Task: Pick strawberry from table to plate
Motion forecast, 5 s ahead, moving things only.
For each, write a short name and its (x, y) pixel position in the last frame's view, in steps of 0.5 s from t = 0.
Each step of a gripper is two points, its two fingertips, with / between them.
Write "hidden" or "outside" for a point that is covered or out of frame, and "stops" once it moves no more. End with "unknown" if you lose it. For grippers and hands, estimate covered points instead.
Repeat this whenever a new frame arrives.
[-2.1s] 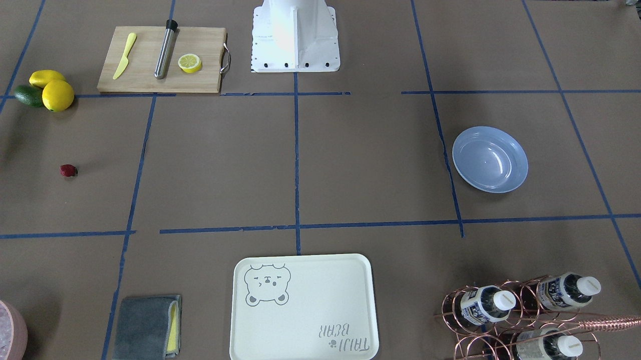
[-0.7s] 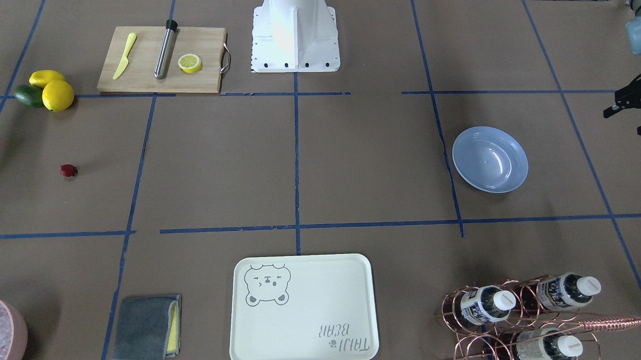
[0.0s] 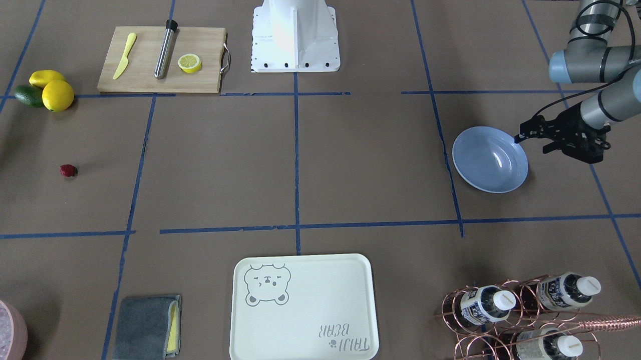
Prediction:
blue plate: (490, 159) (480, 158) (470, 156) (433, 153) (346, 147) (322, 147) (307, 149) (292, 151) stops
robot's left gripper: (544, 151)/(517, 141) (527, 161)/(503, 153) (515, 162)/(508, 160) (482, 159)/(481, 159) (386, 147)/(385, 147) (326, 148)/(324, 148) (321, 149)/(320, 149) (327, 146)/(326, 146) (331, 146)/(328, 146) (337, 140)/(322, 139) (339, 139)/(322, 138)
robot's right gripper: outside outside outside outside outside outside outside outside outside (14, 126)/outside (74, 147)/(38, 149)

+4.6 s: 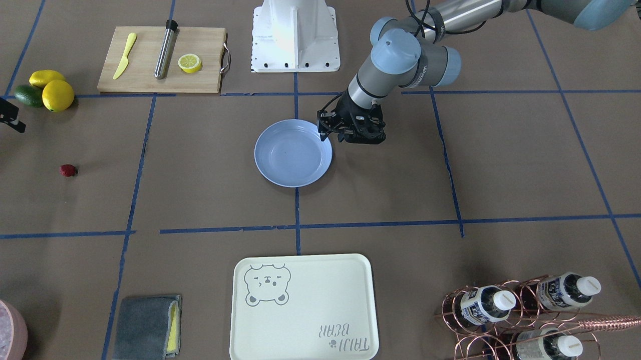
red strawberry: (68, 171) (68, 171) (68, 171) (68, 171) (68, 171) (68, 171) (68, 169) (68, 168) (101, 163) (196, 150) (232, 148)
robot's left gripper: (338, 140)/(322, 139) (339, 139)/(322, 138) (339, 139)/(322, 138) (340, 139)/(322, 138) (340, 139)/(322, 138) (340, 139)/(322, 138) (340, 139)/(322, 138) (340, 139)/(322, 138) (340, 138)/(322, 136) (351, 133)/(334, 130) (384, 127)/(360, 123)
robot's right gripper: (22, 129)/outside (78, 148)/(41, 150) (91, 160)/(55, 161) (86, 165)/(57, 165) (83, 168)/(58, 168) (82, 170)/(58, 169) (82, 171)/(59, 171) (78, 172)/(62, 172) (94, 166)/(81, 167) (202, 154)/(191, 154) (280, 139)/(269, 138)

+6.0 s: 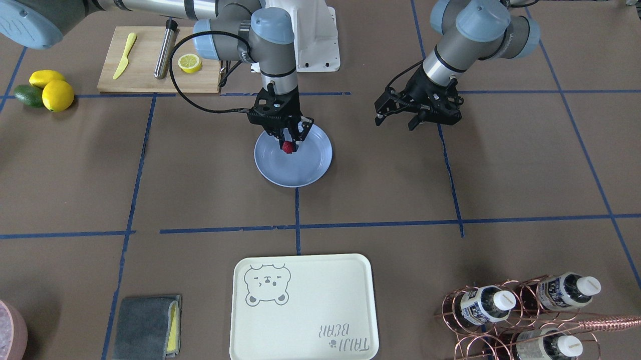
robot's left gripper: (408, 128)/(377, 123) (408, 129)/(377, 124) (408, 128)/(377, 123) (408, 127)/(377, 122) (410, 127)/(380, 122) (482, 135)/(449, 130) (596, 136)/(556, 126) outside/(635, 117) outside/(636, 109) stops
robot's right gripper: (295, 153)/(284, 151) (299, 157)/(288, 155) (299, 157)/(288, 156) (302, 157)/(285, 155) (307, 147)/(275, 144) (221, 123)/(183, 124) (68, 121)/(21, 127) outside outside outside outside

